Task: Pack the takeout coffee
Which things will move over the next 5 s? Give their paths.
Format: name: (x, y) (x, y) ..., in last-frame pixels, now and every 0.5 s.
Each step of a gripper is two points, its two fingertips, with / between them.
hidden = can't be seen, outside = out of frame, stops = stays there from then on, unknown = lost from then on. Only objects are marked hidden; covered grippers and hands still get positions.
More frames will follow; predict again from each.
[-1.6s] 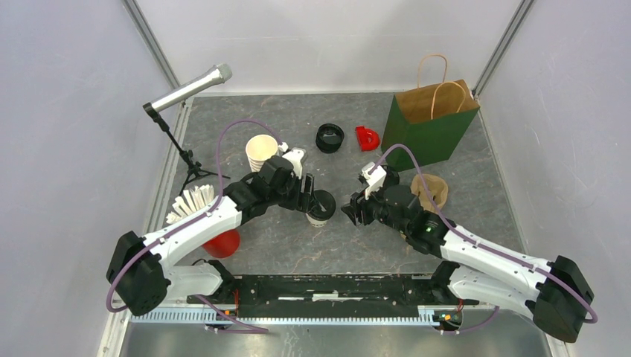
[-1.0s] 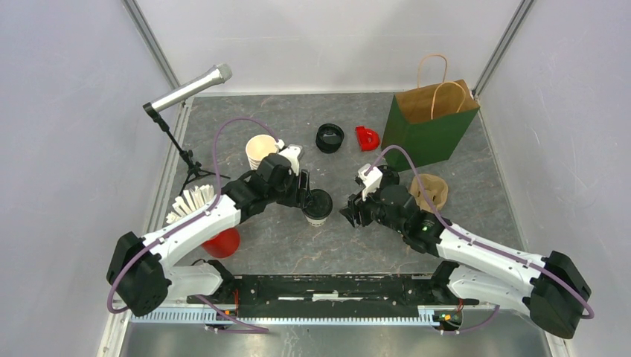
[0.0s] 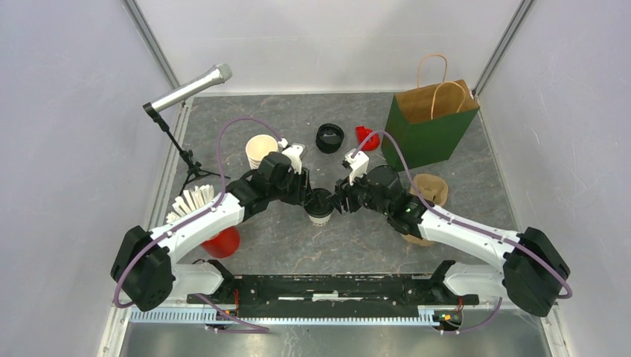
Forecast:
paper coffee cup with black lid: (318, 207) (322, 206) (324, 206) (326, 206) (330, 207) (331, 209) (332, 208) (333, 209) (335, 215) stops
robot's left gripper: (303, 192)/(313, 195) (307, 193)/(316, 196) (312, 192)/(319, 194) (315, 192)/(322, 194) (319, 194)/(326, 196) (320, 194)/(327, 197) (321, 193)/(328, 196) (323, 195)/(329, 197) (324, 194)/(336, 197) (322, 196)/(329, 198) (321, 203)/(327, 204)
robot's right gripper: (327, 198)/(338, 189) (331, 198)/(339, 192) (331, 202)/(338, 197) (335, 200)/(343, 195) (338, 192)/(345, 188) (339, 194)/(343, 192) (342, 197)/(345, 194) (340, 193)/(345, 190) (344, 189)/(352, 184) (337, 207)/(342, 203) (337, 207)/(342, 203)

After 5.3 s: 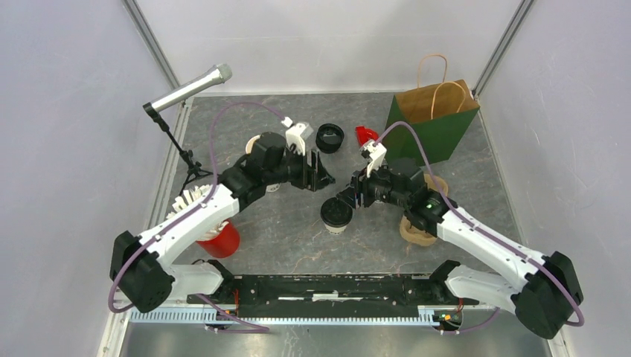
green paper bag with handles: (428, 125) (428, 125) (428, 125) (428, 125) (428, 125) (424, 126) (417, 128) (389, 135) (365, 145) (349, 149) (345, 150)
robot's left gripper: (320, 175)/(334, 180) (291, 166)/(314, 178) (269, 193)/(290, 207) (271, 195)/(292, 211) (284, 206)/(304, 214) (277, 201)/(298, 203) (280, 199)/(301, 201) (278, 198)/(300, 199) (273, 195)/(295, 196) (263, 183)/(286, 183) (264, 175)/(289, 174)
robot's right gripper: (337, 194)/(346, 186) (368, 178)/(396, 169) (386, 139)/(420, 135) (386, 127)/(420, 121) (391, 98)/(419, 87) (393, 109)/(414, 100) (392, 121)/(393, 120) (371, 129)/(371, 129) (343, 140)/(343, 140) (319, 159)/(321, 156) (320, 145)/(336, 136)

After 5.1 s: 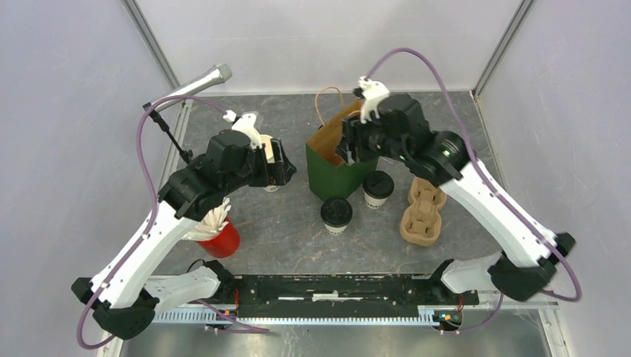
brown pulp cup carrier: (424, 209) (424, 209) (424, 209) (424, 209) (424, 209) (425, 207) (426, 203) (428, 194) (403, 165) (355, 128) (319, 115)
robot's left gripper: (268, 169)/(294, 168) (285, 151)/(311, 153) (295, 147)/(320, 150) (296, 146)/(319, 149) (302, 150)/(322, 154) (309, 151)/(324, 154) (306, 148)/(323, 152) (300, 149)/(319, 152) (292, 143)/(311, 144) (296, 131)/(310, 131) (294, 136)/(309, 133)
robot's right gripper: (337, 148)/(353, 142) (390, 177)/(411, 174) (410, 197)/(426, 197) (415, 198)/(430, 199) (420, 203)/(431, 205) (420, 201)/(432, 203) (421, 203)/(430, 204) (424, 193)/(433, 194) (417, 147)/(426, 149) (351, 124)/(357, 125) (321, 109)/(327, 112)

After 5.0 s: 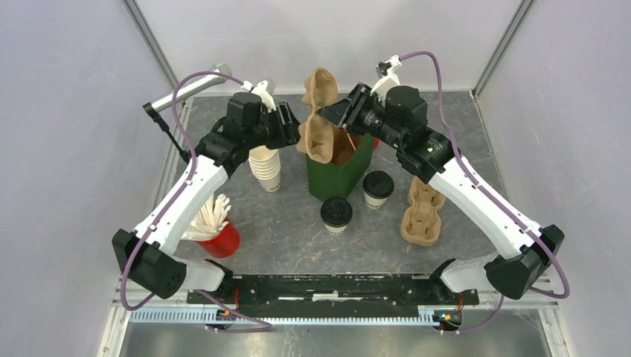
brown pulp cup carrier: (318, 115) (328, 117) (336, 119) (349, 124) (354, 125) (354, 127) (353, 131) (353, 135) (347, 140) (345, 161) (342, 164)
robot's left gripper: (294, 137)/(308, 133) (297, 124)/(313, 119) (305, 115)/(321, 110) (318, 109)/(319, 109) (323, 113)/(323, 113) (323, 114)/(323, 114) (323, 118)/(323, 118) (323, 116)/(323, 116) (323, 118)/(323, 118) (322, 119)/(322, 119) (314, 130)/(319, 126)
robot's right gripper: (321, 110)/(327, 112) (329, 112)/(335, 114) (336, 113)/(343, 116) (351, 118)/(358, 121) (358, 119)/(366, 123) (356, 117)/(364, 121) (357, 128)/(366, 133) (355, 131)/(363, 136) (350, 136)/(357, 140) (343, 114)/(361, 123) (370, 112)/(391, 119)

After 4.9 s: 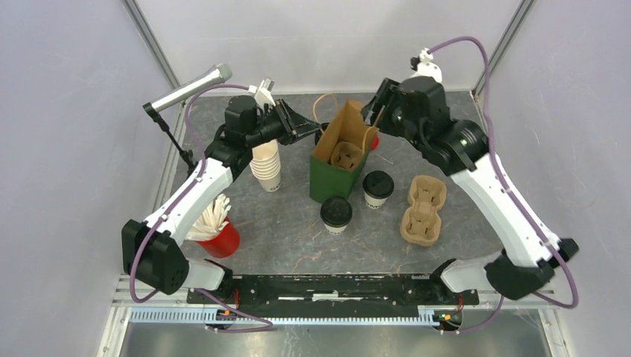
robot's left gripper: (317, 128)/(320, 126) (302, 131)/(314, 126) (303, 131)/(313, 128) (307, 128)/(316, 124) (313, 124)/(313, 124) (311, 125)/(311, 125) (311, 125)/(311, 125) (311, 125)/(311, 125) (310, 126)/(311, 125) stops
robot's right gripper: (364, 109)/(384, 116) (364, 113)/(385, 120) (332, 118)/(349, 124) (340, 113)/(357, 117) (360, 134)/(360, 134) (368, 146)/(369, 146) (378, 143)/(378, 143) (373, 160)/(373, 160) (376, 146)/(382, 147) (389, 129)/(398, 133) (361, 99)/(365, 100)

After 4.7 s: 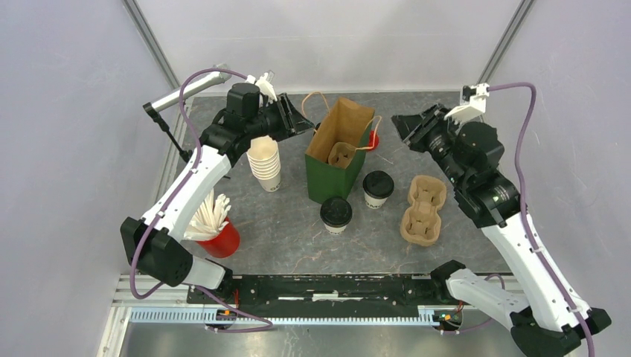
robot's left gripper: (305, 129)/(313, 126) (308, 128)/(311, 127) (309, 128)/(309, 127) (308, 133)/(309, 133) (299, 128)/(307, 126) (282, 149)/(295, 142) (305, 163)/(319, 152) (316, 167)/(327, 158) (317, 152)/(319, 151) (311, 154)/(314, 154) (309, 149)/(312, 150)
robot's right gripper: (393, 116)/(398, 118) (352, 100)/(356, 100) (375, 144)/(378, 145) (367, 153)/(370, 154) (368, 127)/(373, 128) (366, 117)/(374, 118) (370, 91)/(394, 86) (374, 115)/(399, 108) (383, 127)/(409, 122) (375, 137)/(397, 132) (372, 140)/(385, 136)

